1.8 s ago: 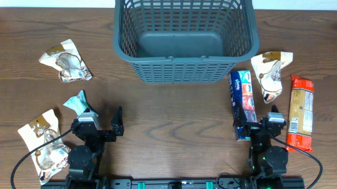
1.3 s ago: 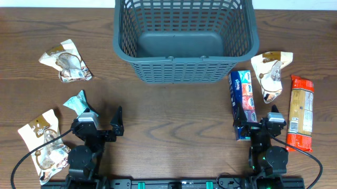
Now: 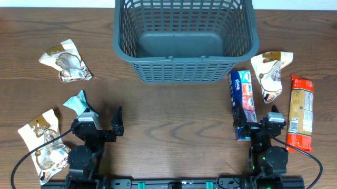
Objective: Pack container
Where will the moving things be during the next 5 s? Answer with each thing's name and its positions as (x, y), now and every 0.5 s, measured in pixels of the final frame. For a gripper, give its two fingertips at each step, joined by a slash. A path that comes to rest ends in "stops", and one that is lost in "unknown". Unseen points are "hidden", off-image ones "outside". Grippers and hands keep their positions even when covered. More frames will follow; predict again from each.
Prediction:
left gripper: (87, 108)/(120, 107) (87, 108)/(120, 107) (81, 110)/(115, 106) (73, 114)/(106, 105) (72, 115)/(105, 106) stops
right gripper: (239, 105)/(274, 105) (239, 105)/(274, 105) (242, 108)/(279, 107) (247, 109)/(286, 108) (250, 105)/(288, 104) (253, 100)/(290, 100) (246, 102)/(282, 102) (238, 102)/(271, 102) (233, 97)/(265, 98) (231, 96)/(260, 97) (238, 90)/(258, 92)

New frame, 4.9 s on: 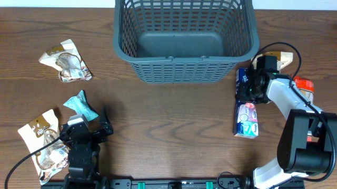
grey plastic basket: (186, 38) (186, 38) (186, 38) (188, 39) (190, 40) (192, 41) stops
blue Kleenex tissue multipack: (246, 103) (263, 81) (293, 45) (258, 45) (224, 46) (193, 50) (186, 57) stops
right gripper: (237, 93)/(257, 94) (252, 75)/(274, 78) (277, 51)/(303, 56) (248, 53)/(268, 49) (218, 55)/(233, 43) (193, 57)/(203, 36) (200, 32)/(217, 26) (261, 23)/(288, 30) (286, 37)/(315, 44) (267, 53)/(293, 59) (261, 63)/(290, 67)

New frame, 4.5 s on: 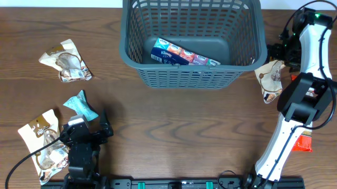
cream and brown snack pouch: (271, 74) (271, 74) (271, 74) (270, 75) (278, 57) (276, 34) (221, 20) (169, 43) (165, 54) (162, 61) (162, 61)
right gripper: (267, 53)/(293, 59) (261, 63)/(290, 67) (257, 72)/(289, 74) (261, 76)/(277, 76) (272, 58)/(283, 59) (274, 35)/(283, 35) (226, 21)/(230, 14) (170, 44)/(169, 35) (171, 54)/(169, 37) (219, 52)/(214, 25) (304, 43)/(302, 20)

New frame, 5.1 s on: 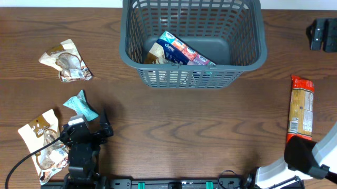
orange-ended spaghetti packet: (301, 113) (301, 113) (301, 113) (301, 113) (301, 113) (301, 113) (301, 113) (295, 105) (316, 38) (227, 9) (199, 39)
right gripper: (312, 46)/(314, 23) (286, 71)/(317, 75) (264, 115)/(298, 122) (281, 112)/(312, 120) (295, 109)/(323, 119) (295, 107)/(322, 117) (290, 108)/(316, 114) (289, 100)/(307, 105) (309, 36)/(328, 39) (227, 15)/(240, 4) (199, 44)/(207, 27)

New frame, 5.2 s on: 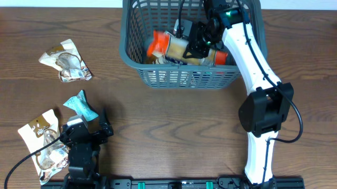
small teal packet: (81, 107) (81, 107) (81, 107) (81, 107) (81, 107) (81, 107) (81, 107) (79, 116) (67, 59) (132, 15) (195, 31)
left gripper: (72, 118)/(104, 109) (64, 118)/(92, 107) (56, 118)/(81, 104) (51, 108)/(74, 92) (59, 98)/(82, 84) (68, 111)/(90, 97) (70, 119)/(92, 106) (77, 119)/(86, 114) (63, 66)/(74, 61) (129, 26)/(136, 18) (195, 33)/(199, 20)
right gripper: (188, 56)/(194, 37) (223, 50)/(238, 41) (258, 44)/(282, 45) (265, 64)/(291, 61) (263, 66)/(289, 63) (262, 66)/(288, 63) (261, 67)/(287, 64) stops

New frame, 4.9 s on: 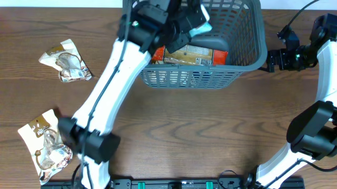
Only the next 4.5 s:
small teal packet: (198, 22) (183, 68) (180, 78) stops
cream and brown snack pouch: (66, 61) (66, 61) (66, 61) (66, 61) (67, 61) (67, 61) (71, 63) (93, 59) (137, 45) (182, 31)
left gripper: (198, 29)/(199, 18) (181, 49)/(198, 28) (103, 50)/(113, 23) (64, 46)/(74, 24) (55, 58)/(71, 39) (59, 63)/(76, 48) (66, 67)/(78, 56) (90, 61)/(95, 55) (137, 46)/(139, 39) (184, 32)/(183, 23)

